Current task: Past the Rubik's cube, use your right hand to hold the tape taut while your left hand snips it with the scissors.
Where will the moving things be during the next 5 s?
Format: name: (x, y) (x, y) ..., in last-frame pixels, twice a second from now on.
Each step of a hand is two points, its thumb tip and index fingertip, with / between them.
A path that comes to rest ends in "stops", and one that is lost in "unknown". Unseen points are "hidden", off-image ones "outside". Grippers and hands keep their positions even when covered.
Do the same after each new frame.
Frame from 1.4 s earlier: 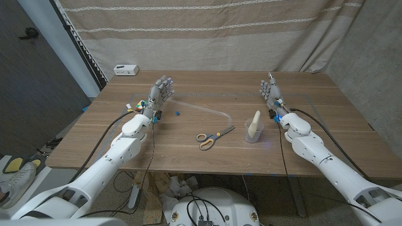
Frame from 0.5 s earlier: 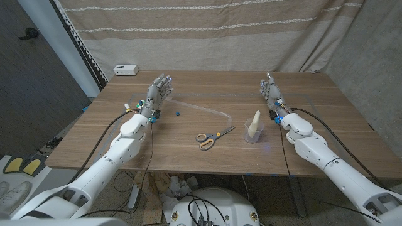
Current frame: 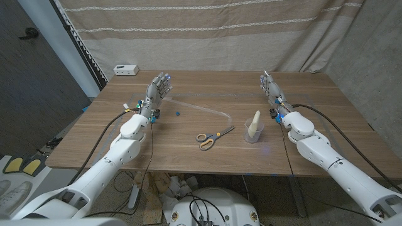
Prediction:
right robot hand: (265, 71)/(261, 77) (262, 71)/(261, 73) (258, 72)/(261, 70) (256, 73)/(261, 68) (254, 76)/(261, 66) (251, 78)/(259, 66) (248, 81)/(256, 66) (245, 85)/(254, 67) (241, 89)/(249, 68) (235, 94)/(242, 70) (230, 98)/(235, 72)

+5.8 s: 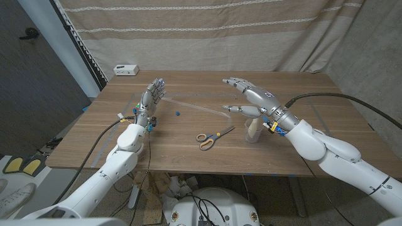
right robot hand: (222, 107)/(223, 80) (218, 111)/(216, 86) (215, 114)/(210, 90) (213, 116)/(207, 93) (211, 119)/(204, 97) (210, 122)/(203, 100) (209, 125)/(201, 103) (208, 127)/(200, 105) (207, 128)/(199, 107) (207, 129)/(199, 109) (207, 130)/(199, 111)

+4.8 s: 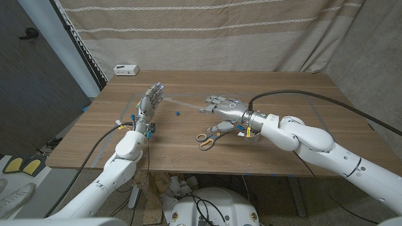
right robot hand: (207, 130)/(199, 110) (207, 131)/(200, 112) (209, 131)/(201, 113) (211, 131)/(203, 114) (213, 132)/(204, 114) (213, 133)/(205, 116) (213, 134)/(205, 118) (214, 135)/(206, 120) (216, 136)/(206, 123) (217, 137)/(206, 124) (217, 139)/(206, 126)

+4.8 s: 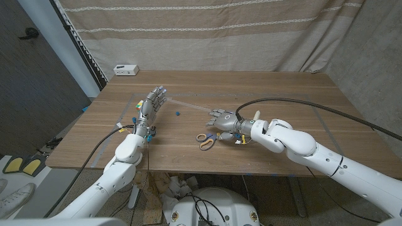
robot's right hand: (212, 130) (213, 132) (213, 133) (212, 136) (214, 138) (214, 141) (214, 142) (215, 141) (215, 141) (216, 138) (213, 137)

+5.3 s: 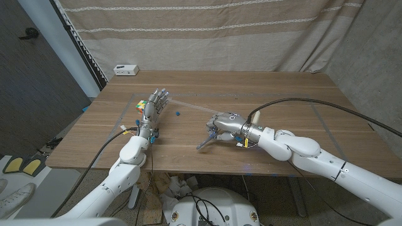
grey and orange scissors: (213, 136) (211, 132) (210, 128) (206, 121) (205, 111) (209, 104) (213, 96) (216, 93) (219, 89) (221, 86) (223, 85)
left robot hand: (158, 90)/(165, 89) (158, 90)/(165, 89) (158, 90)/(165, 90) (158, 90)/(166, 90) (158, 90)/(165, 90) (159, 88)/(167, 88) (160, 87)/(168, 86) (161, 86)/(170, 85) (164, 85)/(172, 85) (168, 84)/(176, 85) (172, 82)/(180, 83)
right robot hand: (215, 137)/(210, 132) (214, 134)/(209, 129) (213, 131)/(209, 126) (210, 124)/(207, 118) (210, 116)/(209, 110) (213, 110)/(213, 103) (217, 104)/(217, 97) (220, 99)/(220, 92) (223, 96)/(224, 89) (226, 93)/(226, 86) (227, 90)/(226, 84)

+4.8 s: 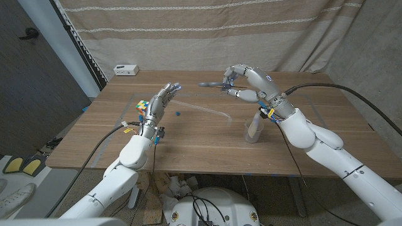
left robot hand: (170, 83)/(178, 83) (174, 81)/(182, 81) (176, 79)/(184, 79) (179, 76)/(185, 76) (182, 75)/(188, 74) (184, 75)/(190, 73) (185, 76)/(189, 73) (187, 78)/(189, 74) (189, 80)/(189, 75) (192, 82)/(190, 77) (195, 86)/(189, 77)

